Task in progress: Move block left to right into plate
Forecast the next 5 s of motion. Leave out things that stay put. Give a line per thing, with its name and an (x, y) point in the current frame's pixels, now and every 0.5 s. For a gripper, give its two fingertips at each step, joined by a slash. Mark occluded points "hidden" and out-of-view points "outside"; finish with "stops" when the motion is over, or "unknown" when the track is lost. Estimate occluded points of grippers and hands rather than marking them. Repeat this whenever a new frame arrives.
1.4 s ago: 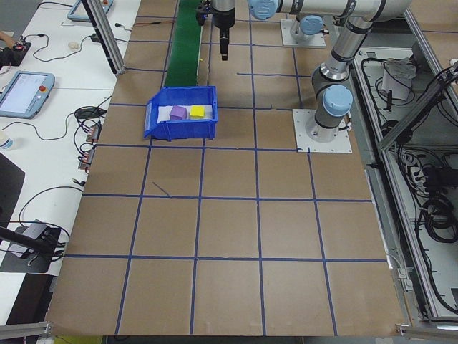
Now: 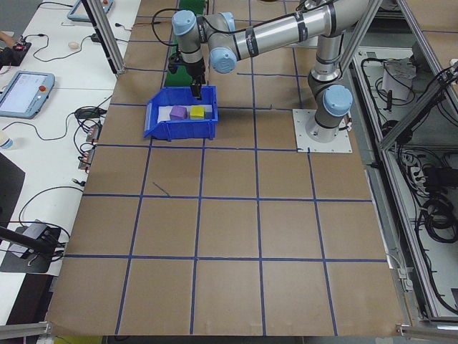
yellow block: (198, 113) (198, 113) (198, 113) (194, 108) (187, 101) (184, 84) (183, 66) (184, 66) (186, 68) hidden hidden
robot's left gripper: (200, 98)/(203, 83) (196, 109)/(200, 95) (196, 116)/(199, 103) (199, 116)/(200, 112) (189, 102)/(190, 97) (187, 71)/(187, 66) (184, 67)/(186, 58) (187, 77)/(190, 64) (177, 69)/(180, 55) (165, 91)/(166, 75) (169, 111)/(169, 95)
robot's right gripper: outside outside outside outside outside outside outside outside outside (199, 10)/(202, 6) (189, 18)/(193, 16)

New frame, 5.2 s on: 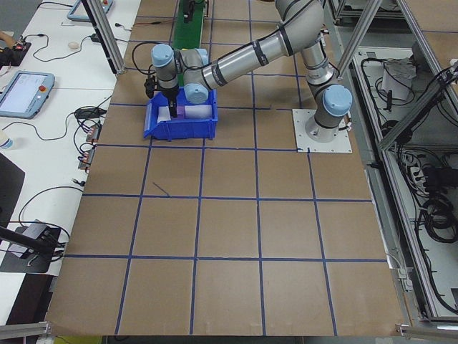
yellow block: hidden hidden hidden (188, 46) hidden hidden hidden hidden (190, 25) hidden hidden
purple block: (178, 113) (175, 105) (173, 97) (180, 75) (183, 70) (185, 73) (186, 72) (186, 67) (187, 62) (187, 58) (188, 54)
robot's left gripper: (175, 114)/(174, 103) (178, 112)/(178, 110) (175, 96)/(174, 93) (182, 70)/(183, 67) (184, 70)/(185, 65) (185, 77)/(188, 63) (185, 70)/(188, 56) (197, 66)/(198, 52) (215, 59)/(217, 45) (219, 55)/(221, 41) (223, 53)/(224, 38)
robot's right gripper: (185, 22)/(189, 21) (182, 27)/(187, 26) (185, 30)/(191, 29) (184, 30)/(190, 30) (182, 30)/(189, 31) (183, 33)/(190, 33) (185, 35)/(191, 33) (187, 36)/(190, 34) (188, 28)/(188, 27) outside outside

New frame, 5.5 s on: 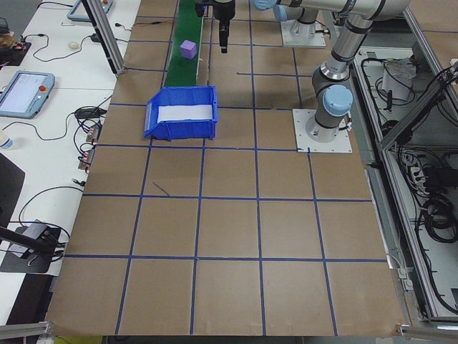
purple block: (188, 49) (189, 45) (189, 41) (189, 38) (190, 34) (190, 30) (191, 27) (191, 25) (191, 23) (190, 22) hidden
robot's right gripper: outside outside outside outside outside (198, 12)/(200, 7) (194, 20)/(199, 17) (187, 19)/(192, 17) (187, 25)/(191, 22) (191, 20)/(192, 18) outside

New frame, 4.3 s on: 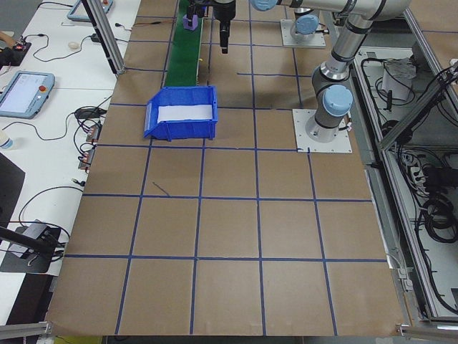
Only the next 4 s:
robot's right gripper: (190, 26)/(192, 24) (197, 1)/outside outside outside outside outside outside outside outside

